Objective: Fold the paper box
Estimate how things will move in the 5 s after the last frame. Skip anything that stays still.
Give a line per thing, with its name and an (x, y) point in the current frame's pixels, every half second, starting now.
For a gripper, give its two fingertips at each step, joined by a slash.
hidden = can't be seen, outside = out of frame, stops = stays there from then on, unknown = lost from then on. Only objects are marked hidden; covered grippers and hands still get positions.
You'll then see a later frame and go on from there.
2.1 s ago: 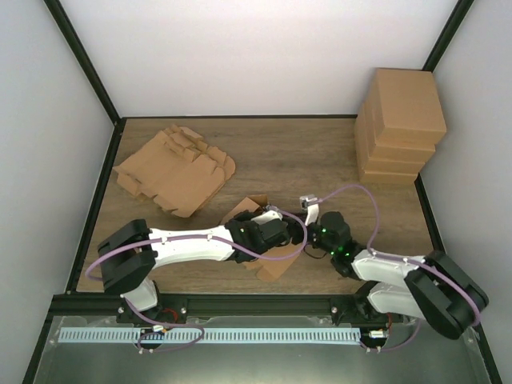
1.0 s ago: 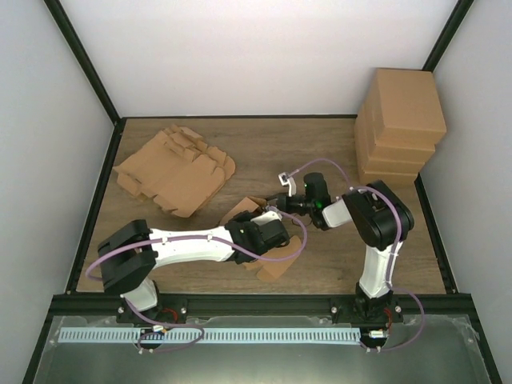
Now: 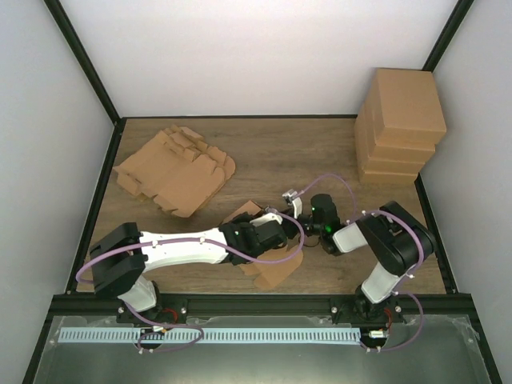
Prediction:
brown cardboard box with hinged lid: (261, 244) (261, 242) (261, 242) (261, 242) (260, 243) (259, 243) (258, 243) (257, 243) (255, 246) (253, 252) (252, 254)
robot's left gripper: (248, 217)/(249, 218) (248, 218)/(249, 220) (248, 219)/(249, 220) (248, 219)/(249, 220) (249, 219)/(249, 220) (248, 220)/(249, 221) (249, 220)/(249, 221) (247, 216)/(257, 231) (215, 169)/(243, 178) (229, 201)/(249, 206) (234, 212)/(247, 216)
robot's right gripper: (265, 221)/(268, 218) (259, 224)/(264, 219) (263, 224)/(268, 218) (271, 215)/(280, 207) (262, 220)/(265, 209) (258, 226)/(260, 216) (252, 219)/(257, 212) (248, 213)/(248, 212) (253, 213)/(253, 212) (248, 223)/(250, 221) (247, 224)/(249, 221)

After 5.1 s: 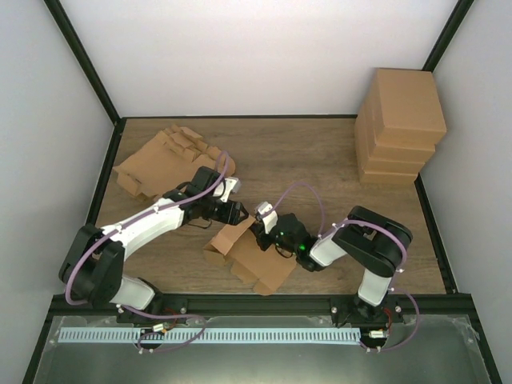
brown cardboard box with hinged lid: (252, 254) (251, 250) (249, 246) (248, 238) (260, 236) (268, 235) (267, 224) (264, 211) (261, 205) (260, 213) (259, 221)
robot's left gripper: (235, 212)/(248, 216) (238, 213)/(250, 216) (238, 211)/(249, 213) (220, 172)/(242, 178) (204, 187)/(229, 194) (216, 209)/(236, 213) (228, 208)/(248, 215) (241, 213)/(249, 217) (241, 206)/(241, 206) (240, 213)/(241, 214) (245, 220)/(248, 225)
robot's right gripper: (247, 224)/(250, 221) (248, 221)/(251, 218) (251, 215)/(252, 214) (253, 207)/(254, 207) (279, 212)/(280, 212) (292, 219)/(293, 219) (290, 218)/(291, 219) (288, 209)/(289, 209) (276, 205)/(289, 220) (275, 215)/(295, 222) (300, 198)/(304, 201)

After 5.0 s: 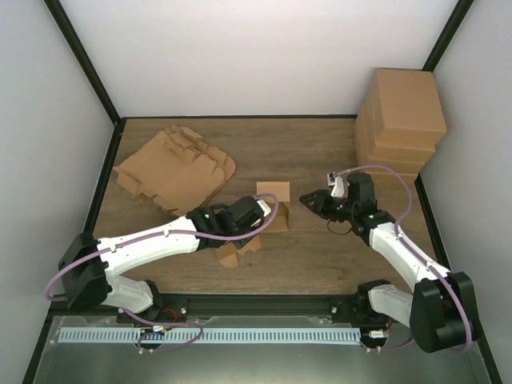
robot's left gripper: (244, 220)/(248, 225) (242, 215)/(253, 227) (240, 211)/(257, 227) (223, 181)/(244, 183) (236, 196)/(248, 193) (245, 198)/(252, 195) (250, 208)/(258, 204) (250, 208)/(258, 205) (235, 192)/(247, 191) (231, 192)/(246, 195) (234, 204)/(252, 213)
robot's right gripper: (300, 199)/(304, 201) (294, 203)/(296, 205) (291, 202)/(291, 202) (291, 196)/(291, 196) (291, 195)/(291, 195) (289, 197)/(289, 197) (287, 202)/(287, 202) (286, 205)/(286, 206) (286, 206)/(287, 207) (299, 193)/(299, 194) (265, 188)/(265, 188)

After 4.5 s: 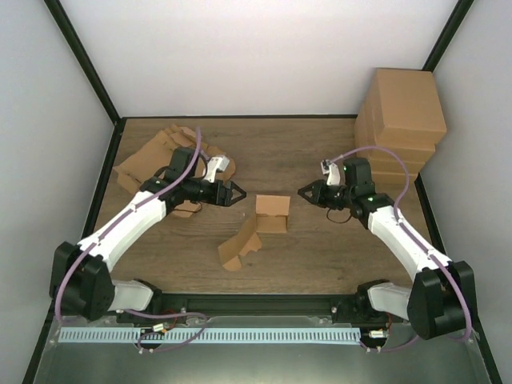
brown cardboard box with hinged lid: (258, 228) (258, 228) (258, 230) (258, 229) (258, 229) (257, 228) (256, 224) (257, 222) (249, 202) (257, 208) (261, 212)
robot's left gripper: (231, 192)/(246, 195) (233, 204)/(252, 213) (229, 206)/(249, 215) (221, 204)/(242, 212) (212, 211)/(234, 218) (213, 215)/(234, 221) (213, 214)/(235, 221) (213, 214)/(234, 221) (207, 206)/(230, 213) (197, 185)/(224, 192) (206, 202)/(231, 205)
robot's right gripper: (299, 192)/(299, 192) (264, 189)/(265, 189) (268, 208)/(268, 208) (264, 199)/(273, 194) (265, 214)/(271, 194) (270, 224)/(272, 206) (268, 216)/(271, 199) (269, 200)/(269, 195) (271, 191)/(272, 190) (279, 208)/(280, 208) (283, 230)/(286, 229)

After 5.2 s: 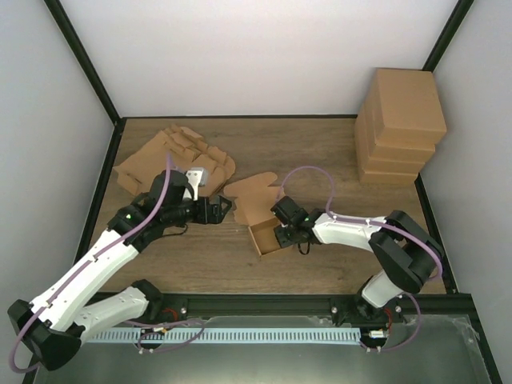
brown cardboard box with hinged lid: (260, 213) (260, 211) (261, 213) (262, 213) (262, 213) (261, 211) (261, 210) (263, 201) (264, 190) (266, 189) (272, 190)
robot's left gripper: (206, 201)/(232, 204) (208, 203)/(233, 206) (211, 212)/(235, 214) (220, 211)/(239, 208) (228, 212)/(239, 210) (236, 208)/(240, 207) (240, 199)/(241, 199) (246, 192)/(246, 192) (244, 185)/(245, 185) (248, 186)/(248, 186) (252, 186)/(252, 186)
robot's right gripper: (282, 235)/(286, 233) (284, 232)/(290, 229) (271, 226)/(292, 219) (275, 180)/(296, 177) (269, 186)/(284, 184) (272, 188)/(287, 186) (275, 190)/(280, 189) (278, 186)/(280, 185) (276, 165)/(278, 165) (273, 171)/(283, 170) (284, 175)/(300, 172)

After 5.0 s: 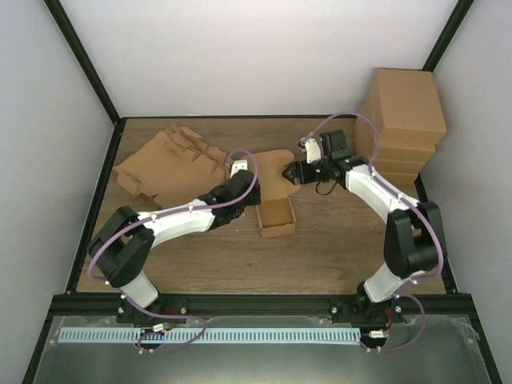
robot's left gripper: (252, 185)/(253, 185) (253, 184)/(254, 184) (254, 184)/(255, 184) (254, 185)/(255, 185) (256, 185)/(256, 185) (259, 182)/(259, 182) (264, 185)/(265, 185) (272, 188)/(275, 187) (269, 192)/(274, 191) (251, 192)/(262, 192) (228, 160)/(252, 164)
robot's right gripper: (284, 174)/(299, 171) (290, 170)/(298, 168) (289, 173)/(295, 171) (287, 180)/(294, 179) (290, 179)/(290, 179) (292, 176)/(292, 176) (293, 175)/(293, 175) (298, 179)/(298, 179) (298, 181)/(298, 181) (298, 182)/(298, 182) (289, 182)/(289, 182)

